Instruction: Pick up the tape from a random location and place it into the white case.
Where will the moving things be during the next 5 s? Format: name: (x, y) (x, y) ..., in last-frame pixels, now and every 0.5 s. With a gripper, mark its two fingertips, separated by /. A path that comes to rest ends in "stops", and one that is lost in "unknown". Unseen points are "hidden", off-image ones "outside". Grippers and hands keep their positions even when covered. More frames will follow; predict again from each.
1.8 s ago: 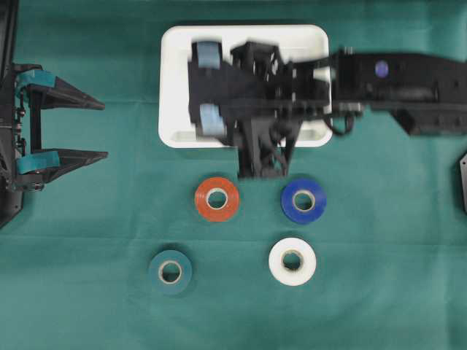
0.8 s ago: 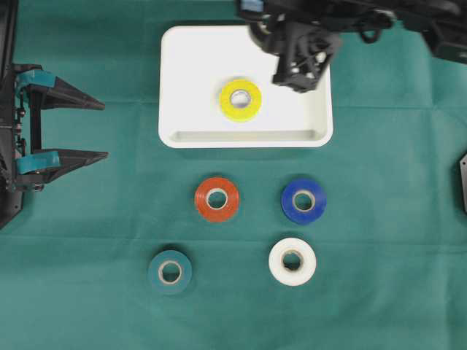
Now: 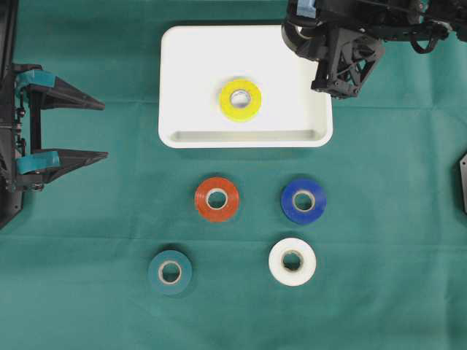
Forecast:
black tape roll: (306, 34) (305, 34) (305, 34) (302, 45) (293, 72) (291, 82) (289, 91) (288, 94) stops
robot's right gripper: (292, 52)/(298, 34) (292, 52)/(298, 35) (292, 52)/(298, 35) (290, 60)/(295, 44) (282, 93)/(286, 78) (277, 107)/(281, 93) (277, 109)/(281, 96) (276, 114)/(283, 91) (275, 118)/(288, 78) (286, 92)/(301, 47) (274, 144)/(280, 94)

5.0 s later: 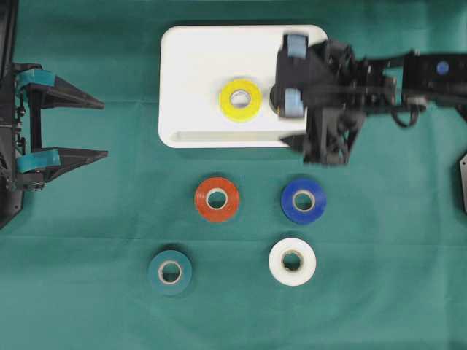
robot's left gripper: (103, 104)/(106, 159) (103, 104)/(106, 159) (103, 104)/(106, 159) (103, 104)/(106, 159) (104, 108)/(105, 163) (107, 130)/(103, 186) (156, 132)/(154, 188) (239, 129)/(240, 186) (303, 134)/(306, 189) (320, 133)/(322, 188) (322, 140)/(325, 193)
robot's right gripper: (274, 143)/(280, 94) (282, 157)/(286, 105) (348, 154)/(350, 99) (384, 170)/(385, 121) (380, 173)/(381, 125) stops

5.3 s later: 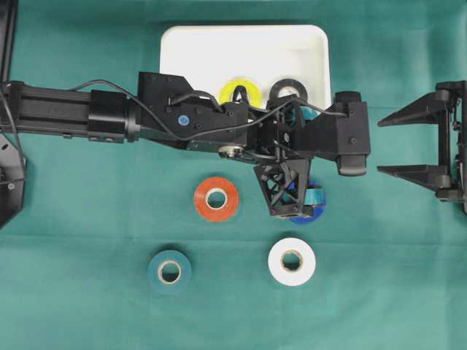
blue tape roll: (304, 201) (304, 201) (304, 201) (304, 201) (304, 201) (304, 201) (305, 202) (301, 202) (303, 197) (311, 190) (312, 189)
robot's left gripper: (321, 145)/(324, 198) (321, 145)/(324, 197) (318, 146)/(321, 198) (311, 159)/(313, 207) (306, 168)/(308, 212) (304, 170)/(307, 212) (305, 185)/(306, 196) (300, 185)/(300, 196) (308, 171)/(309, 184) (316, 162)/(317, 177) (318, 161)/(319, 176)

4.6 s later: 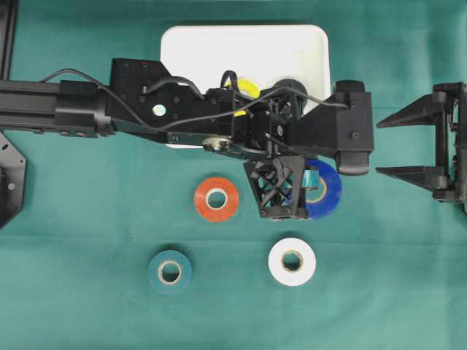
blue tape roll: (312, 189) (312, 189) (312, 188) (296, 191) (255, 197) (231, 166) (209, 127) (193, 90) (196, 66) stops
robot's left gripper: (318, 161)/(319, 177) (319, 161)/(319, 176) (318, 161)/(319, 176) (312, 161)/(313, 177) (265, 171)/(265, 186) (191, 172)/(189, 188) (191, 138)/(191, 153) (192, 59)/(197, 72) (192, 43)/(197, 55) stops

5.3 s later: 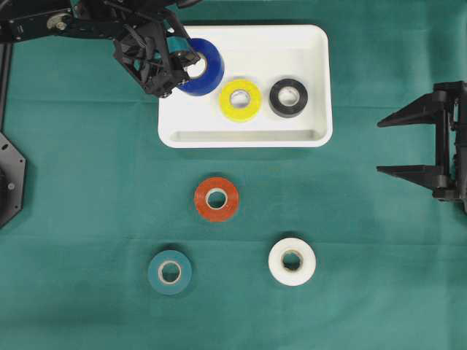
blue tape roll: (196, 66) (204, 80) (205, 87) (202, 85) stops
robot's left gripper: (192, 43)/(197, 55) (201, 56)/(206, 68) (199, 70)/(204, 80) (198, 67)/(203, 76) (188, 51)/(207, 84) (188, 52)/(207, 84) (185, 36)/(205, 71) (196, 59)/(212, 98) (213, 122)/(218, 166) (184, 117)/(188, 164) (151, 109)/(154, 159)

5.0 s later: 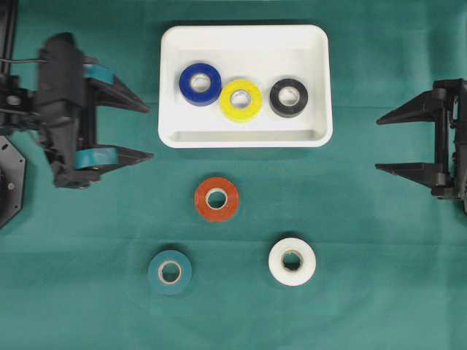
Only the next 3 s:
robot's left gripper: (150, 108)/(152, 158) (119, 105)/(120, 156) (118, 109)/(119, 159) (118, 107)/(119, 158) (119, 103)/(120, 155) stops
robot's right gripper: (377, 169)/(379, 121) (379, 168)/(381, 120) (379, 166)/(381, 119) (378, 160)/(380, 110) (379, 153)/(381, 101) stops

